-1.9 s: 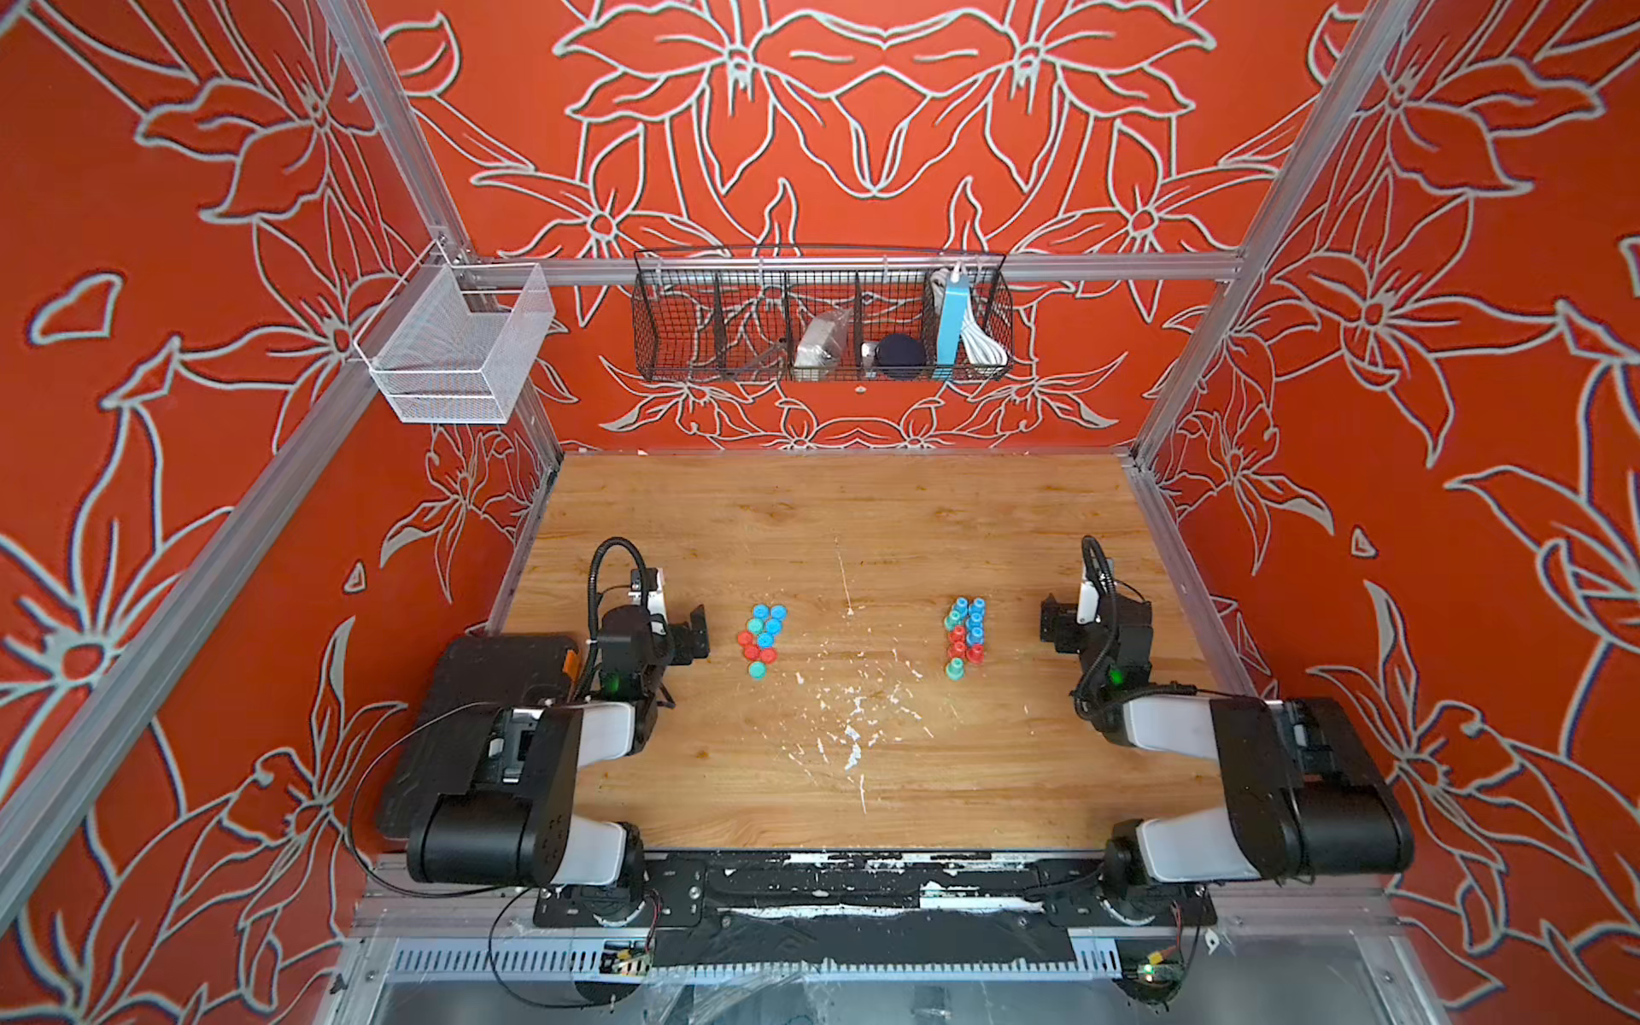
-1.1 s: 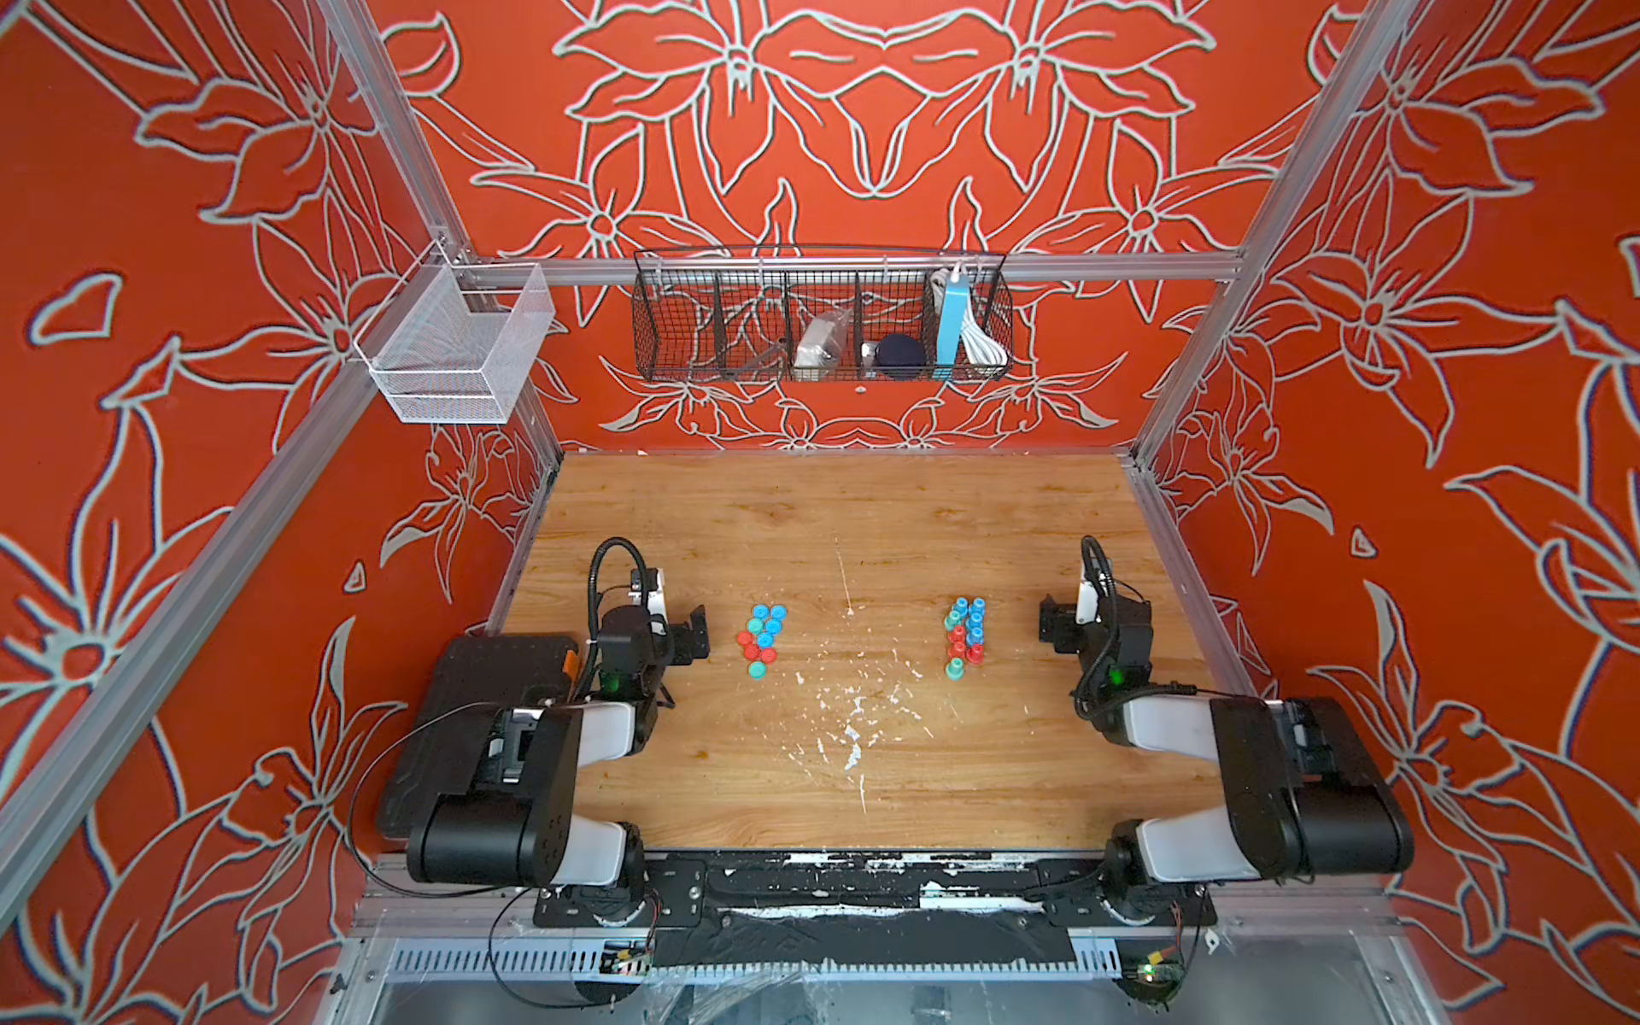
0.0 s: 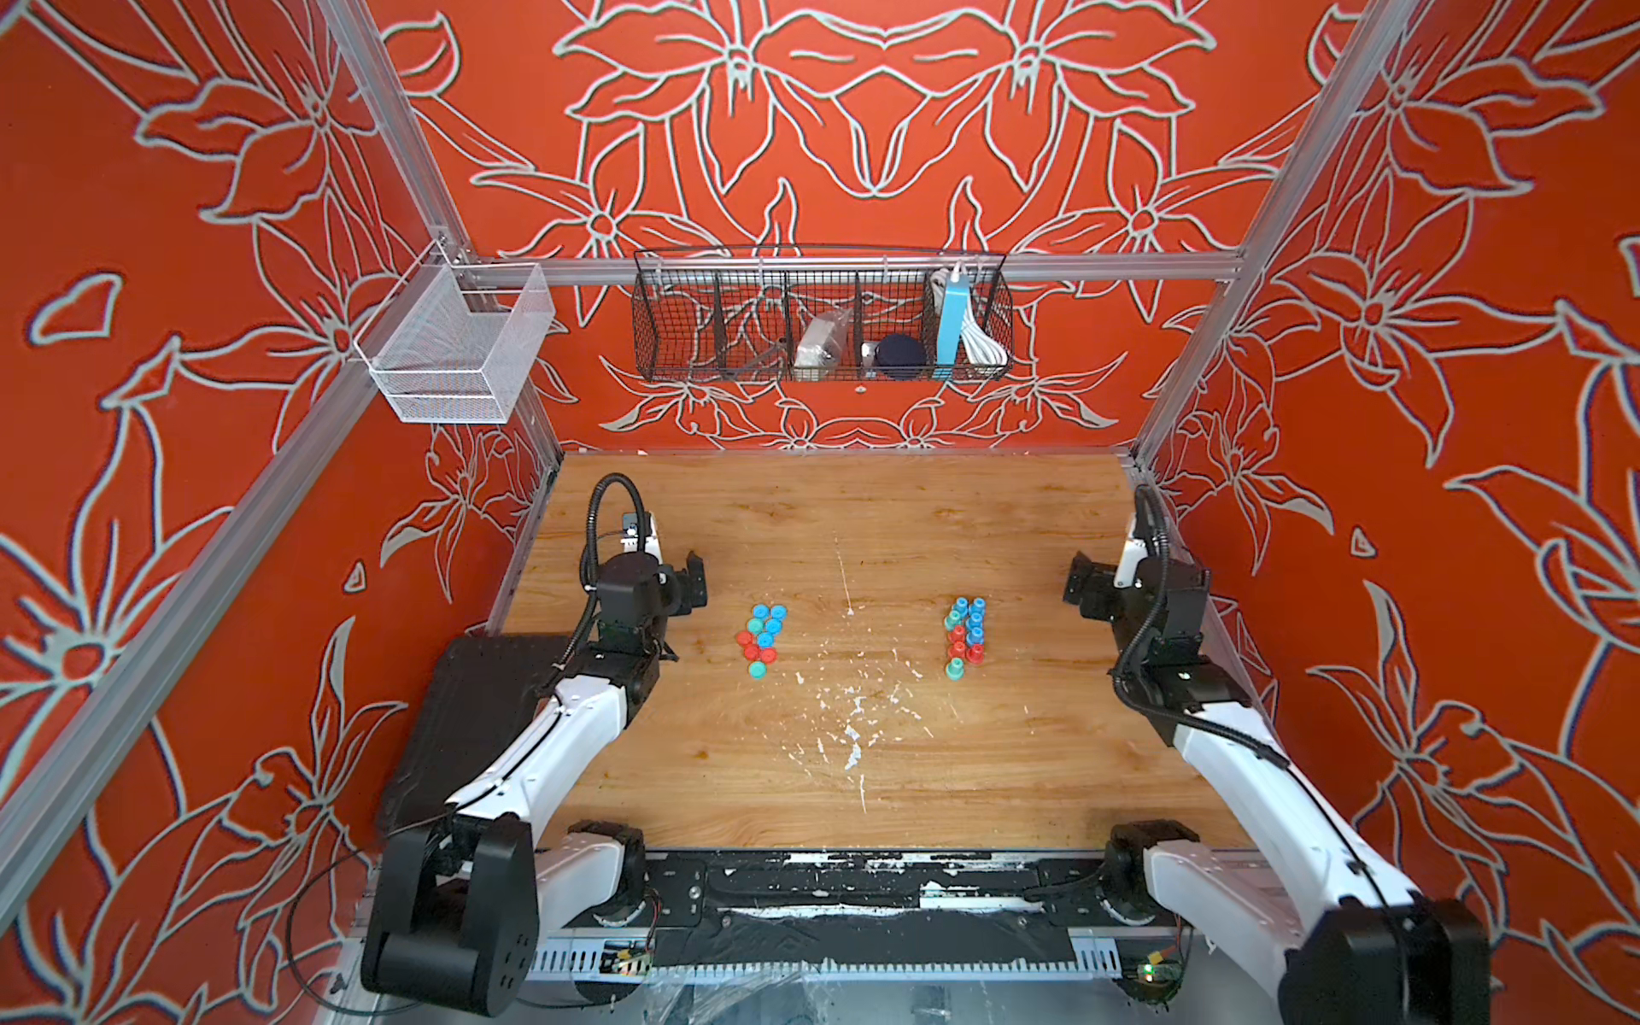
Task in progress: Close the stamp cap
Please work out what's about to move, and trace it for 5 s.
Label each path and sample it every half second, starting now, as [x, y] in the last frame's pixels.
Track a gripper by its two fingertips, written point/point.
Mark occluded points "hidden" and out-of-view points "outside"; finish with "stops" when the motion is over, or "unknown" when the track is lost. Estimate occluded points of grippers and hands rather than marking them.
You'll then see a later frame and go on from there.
left gripper: [659, 618]/[682, 615] [687, 594]/[710, 592] [730, 615]/[748, 597] [752, 619]/[768, 603] [769, 623]/[784, 607] [772, 622]/[784, 607] [774, 620]/[782, 605] [774, 620]/[782, 605] [788, 623]/[796, 607] [820, 618]/[828, 605] [841, 614]/[846, 599]
right gripper: [1074, 610]/[1097, 618] [1043, 602]/[1063, 612] [1028, 610]/[1048, 618] [1023, 614]/[1044, 620] stops

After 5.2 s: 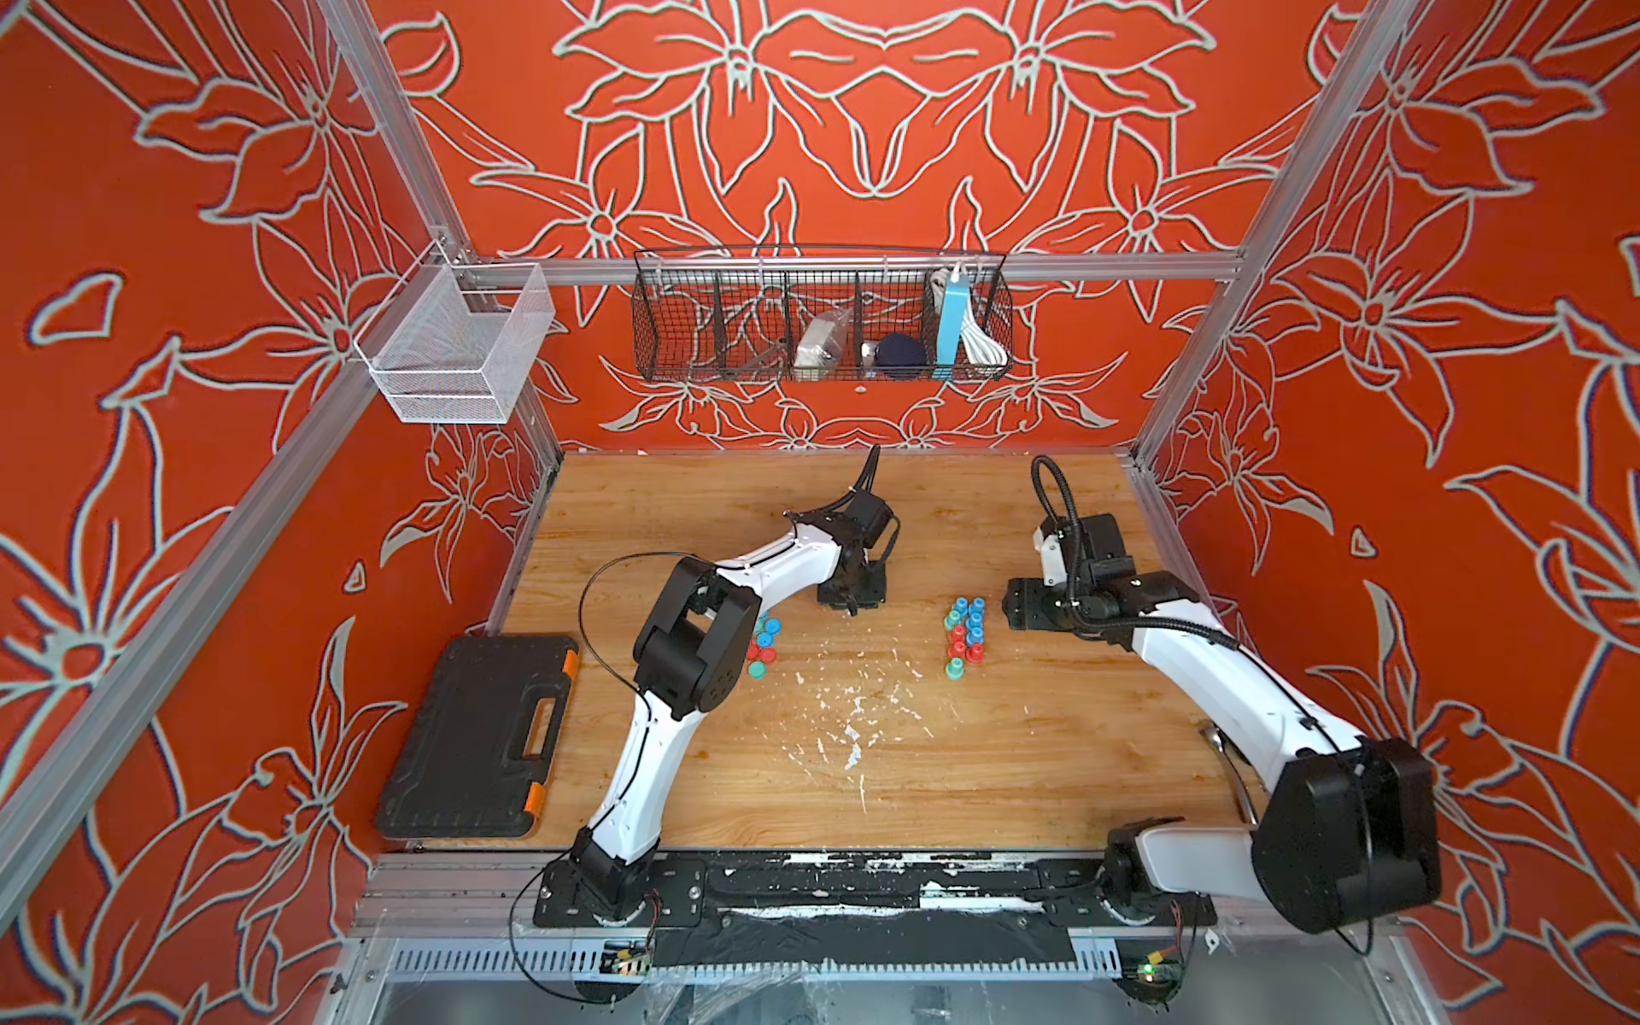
left gripper: [848, 612]/[853, 597] [856, 615]/[853, 594] [840, 600]/[851, 579] [764, 628]/[779, 607] [753, 636]/[768, 616] [748, 636]/[764, 617] [745, 635]/[761, 616] [743, 632]/[758, 614] [741, 630]/[756, 612] [734, 628]/[749, 610] [707, 624]/[723, 605]
right gripper: [1017, 623]/[1038, 628] [1017, 625]/[1038, 630] [1012, 610]/[1033, 615] [974, 582]/[994, 584] [959, 592]/[979, 593] [955, 597]/[974, 597] [954, 600]/[971, 600] [953, 602]/[969, 602] [952, 601]/[968, 601] [939, 588]/[955, 588] [887, 572]/[902, 572]

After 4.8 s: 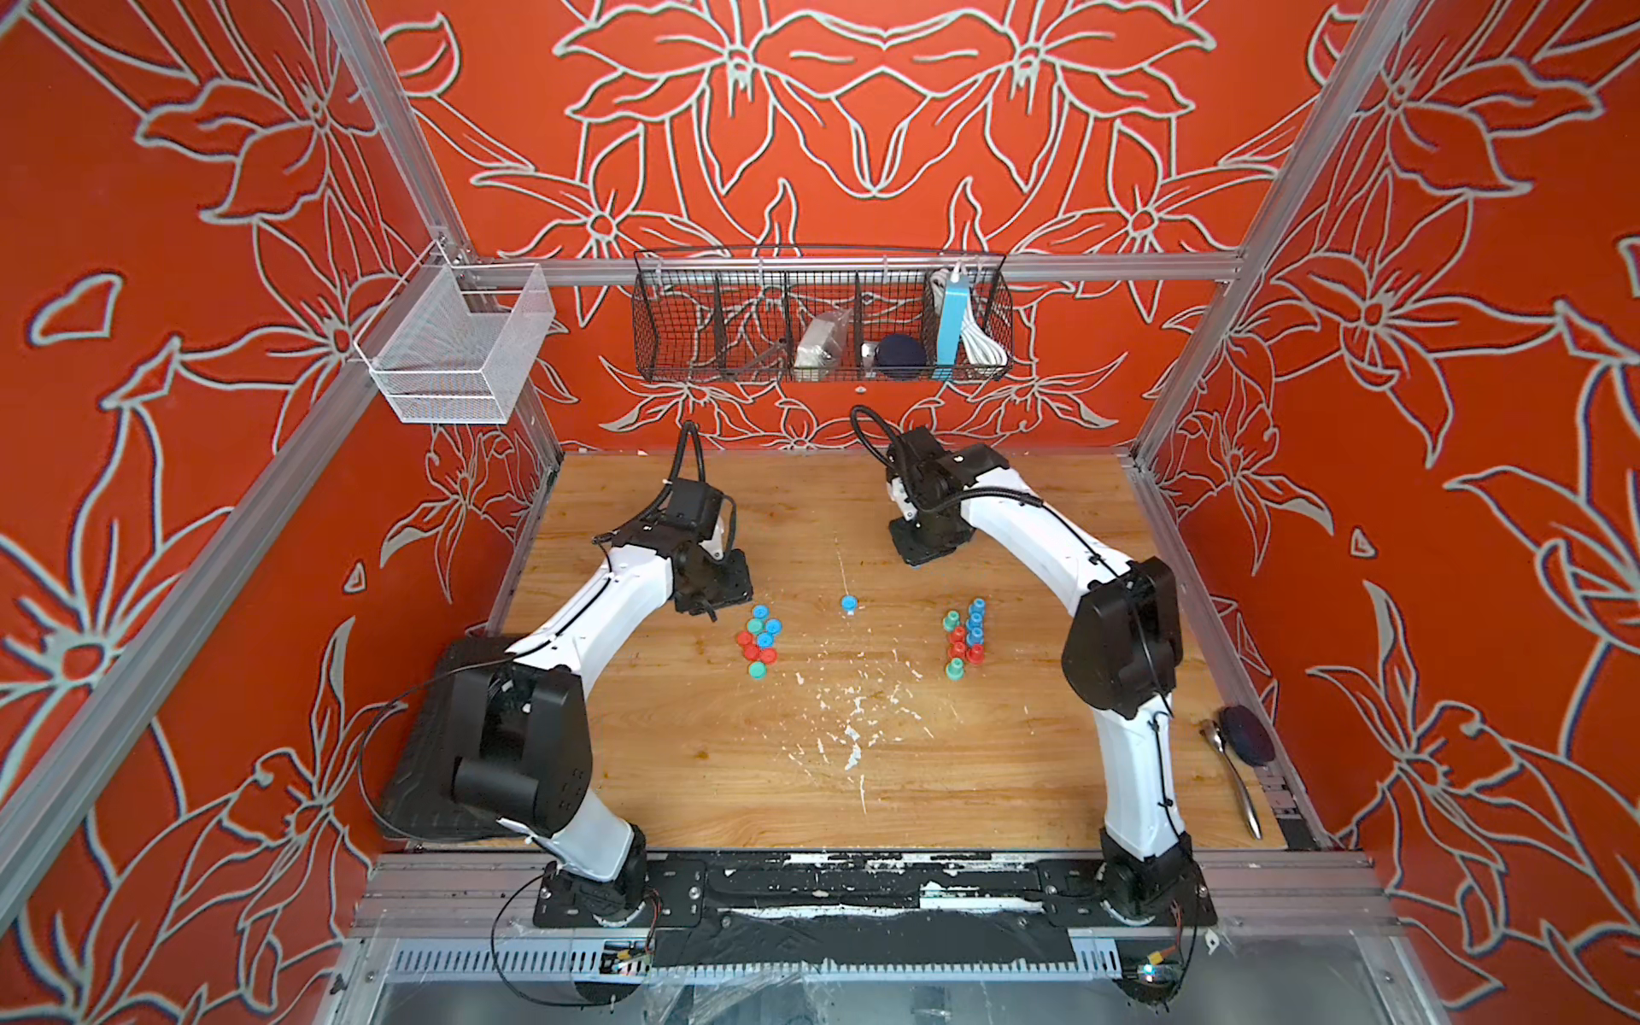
right gripper: [912, 561]/[928, 561] [849, 588]/[864, 588] [840, 594]/[856, 594] stops

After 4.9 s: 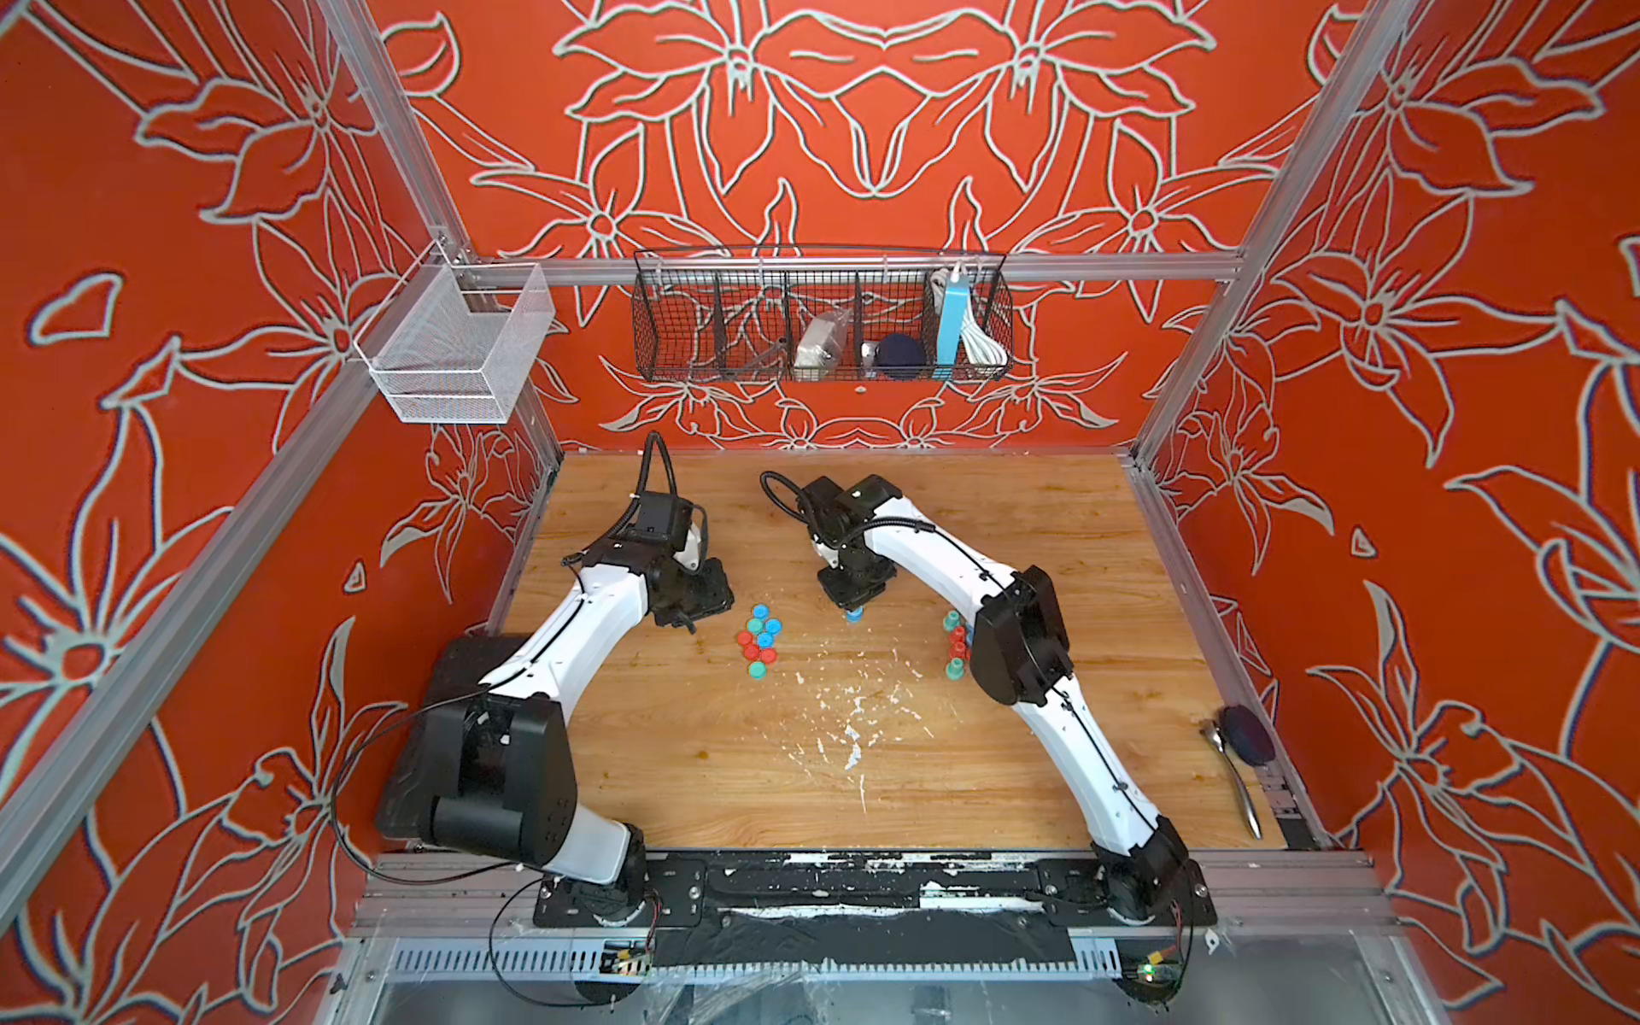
blue stamp cap: [853, 612] [853, 612] [853, 612] [853, 604] [864, 574] [887, 548] stops
left gripper: [692, 633]/[710, 612] [692, 633]/[708, 612] [692, 633]/[707, 612] [691, 633]/[707, 612] [689, 633]/[707, 612] [689, 633]/[707, 612] [689, 633]/[707, 612] [689, 633]/[707, 612] [689, 633]/[707, 612] [715, 624]/[731, 604] [735, 618]/[751, 599]
right gripper: [846, 605]/[861, 605] [846, 606]/[861, 606] [846, 607]/[861, 607] [846, 599]/[861, 599] [856, 569]/[871, 569] [879, 541]/[894, 541] [884, 533]/[899, 533] [893, 538]/[911, 537] [902, 543]/[922, 541] [957, 597]/[978, 596] [981, 629]/[1001, 630]

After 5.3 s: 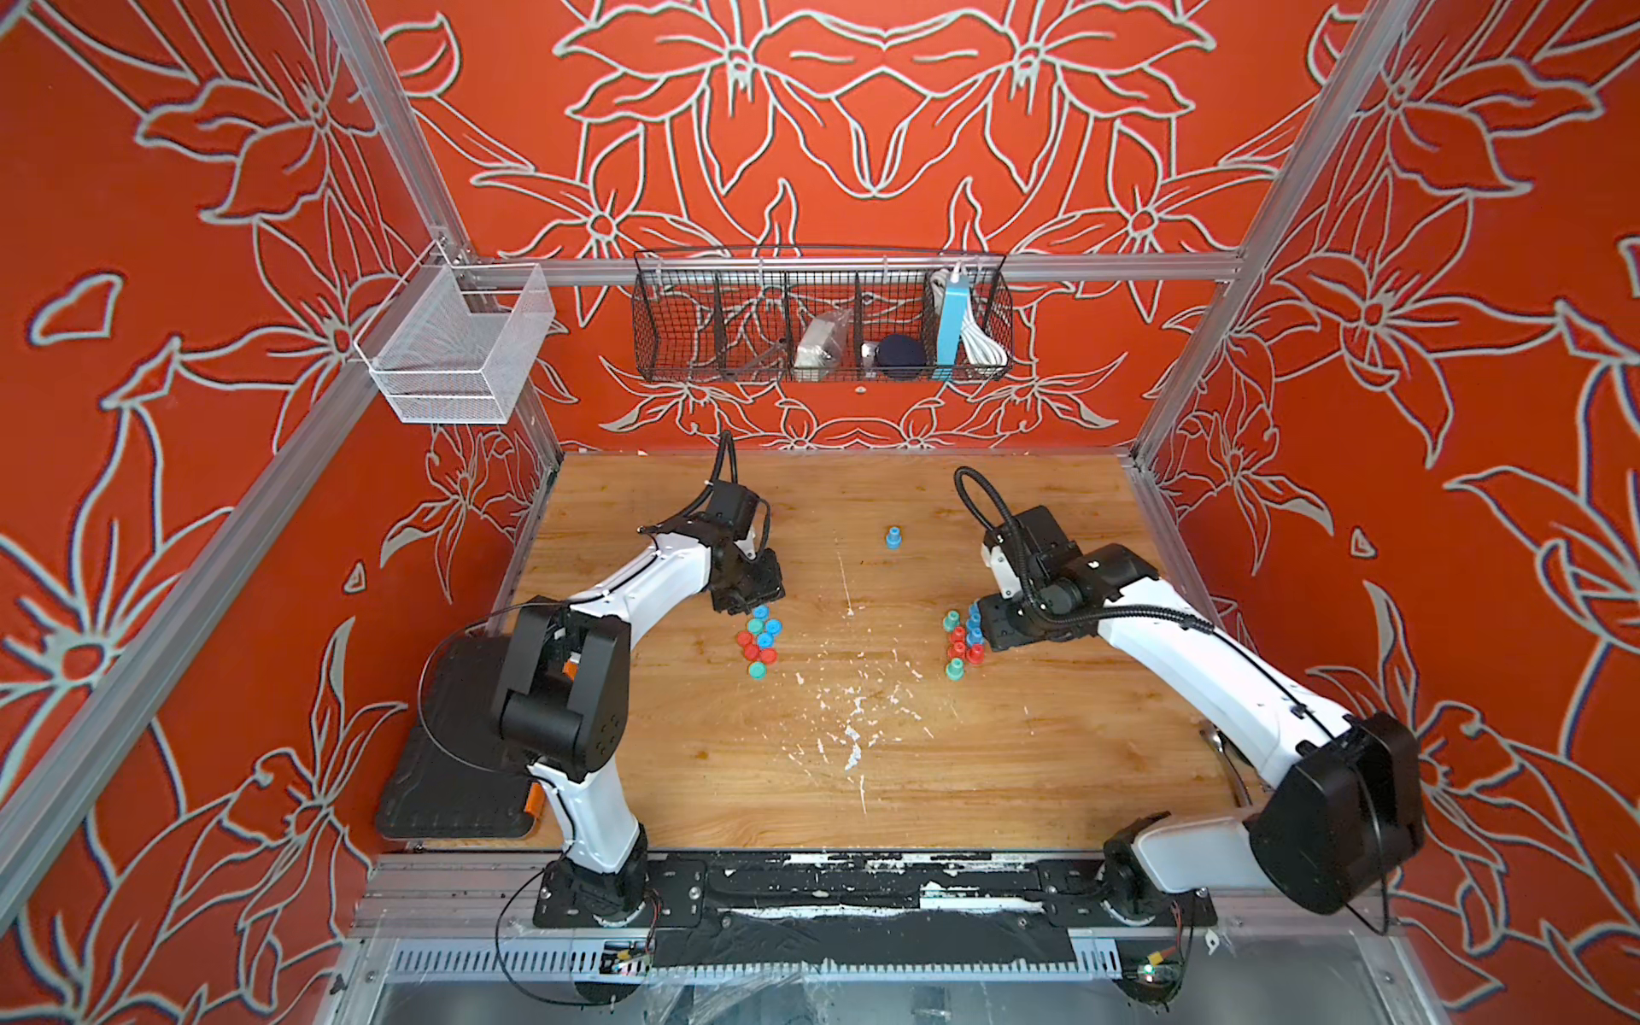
blue stamp cap: [761, 612] [761, 612] hidden hidden hidden hidden hidden [851, 612] stops
left gripper: [746, 615]/[761, 597] [754, 620]/[766, 603] [758, 620]/[766, 604] [767, 619]/[775, 604] [805, 618]/[812, 603] [847, 621]/[854, 605] [852, 622]/[856, 605] [815, 622]/[822, 601] [744, 631]/[758, 608] [721, 655]/[737, 630] [720, 661]/[735, 635]
right gripper: [989, 643]/[1010, 646] [990, 646]/[1010, 648] [991, 646]/[1012, 648] [993, 646]/[1014, 648] [998, 647]/[1019, 649] [1002, 649]/[1023, 652] [1004, 653]/[1025, 655] [995, 637]/[1015, 639] [976, 605]/[997, 606] stops

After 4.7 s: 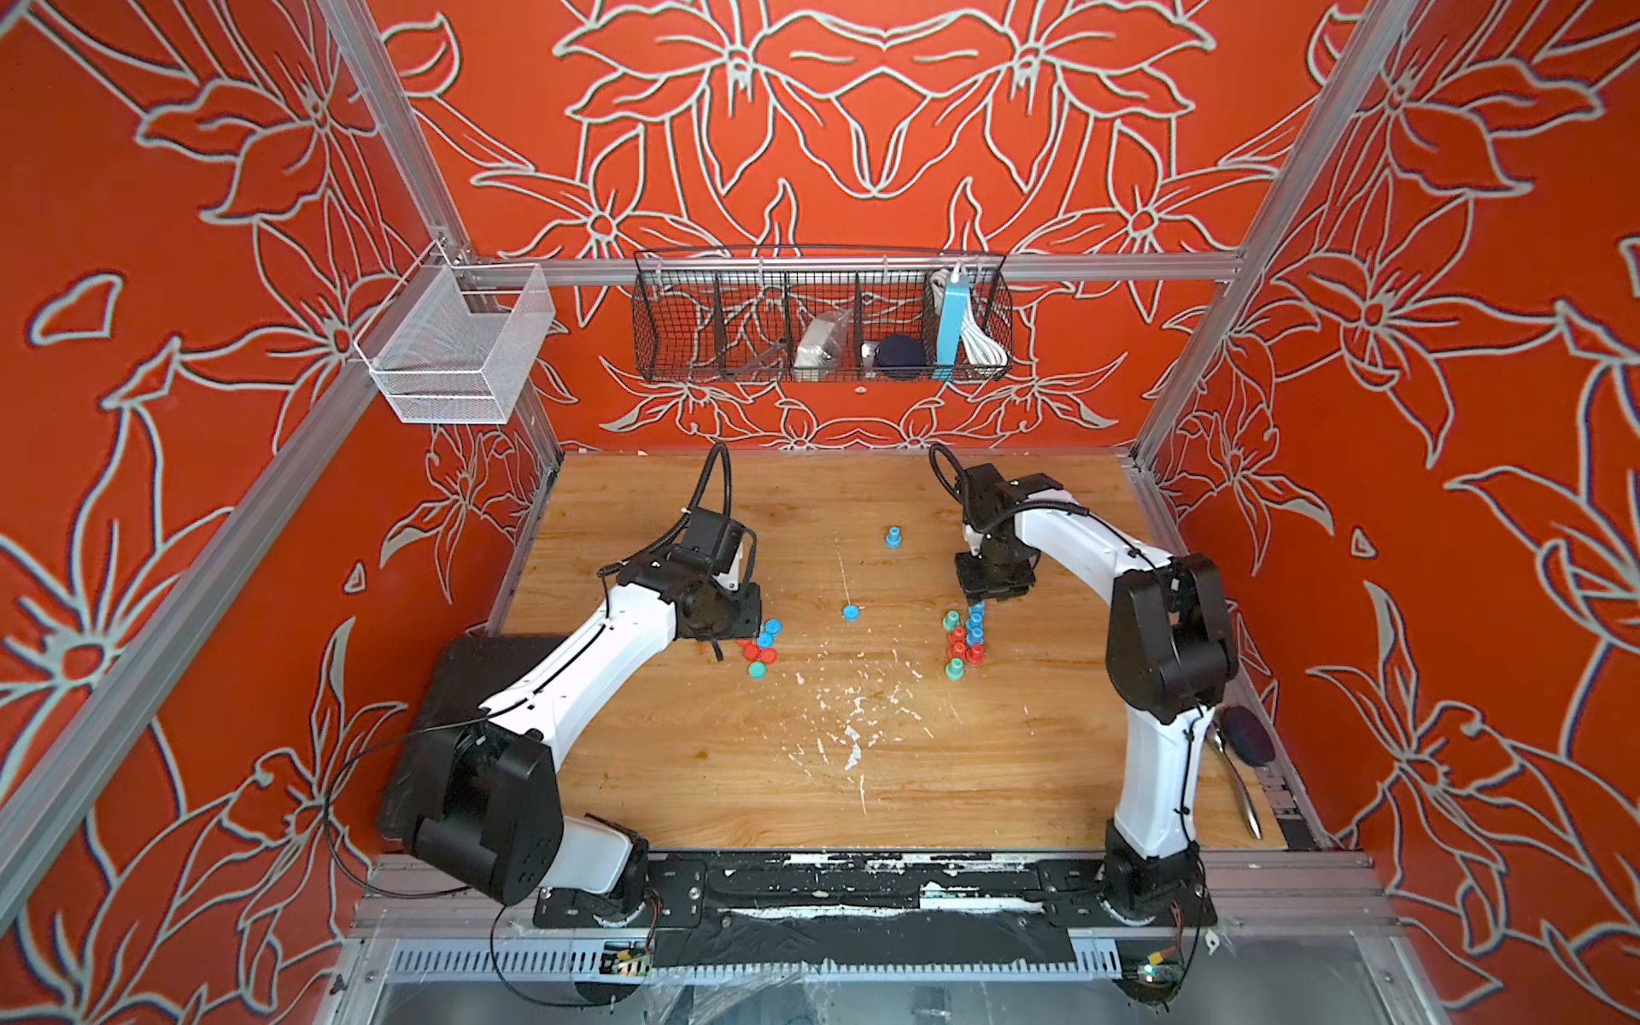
blue stamp: [976, 605] [976, 605] [976, 605] [974, 599] [946, 573] [889, 576] [864, 590] [855, 597] stops
right gripper: [969, 597]/[989, 600] [969, 600]/[987, 602] [969, 601]/[985, 602] [966, 596]/[982, 596] [938, 571]/[953, 571] [881, 573]/[897, 573] [856, 588]/[872, 588] [847, 594]/[862, 594] stops

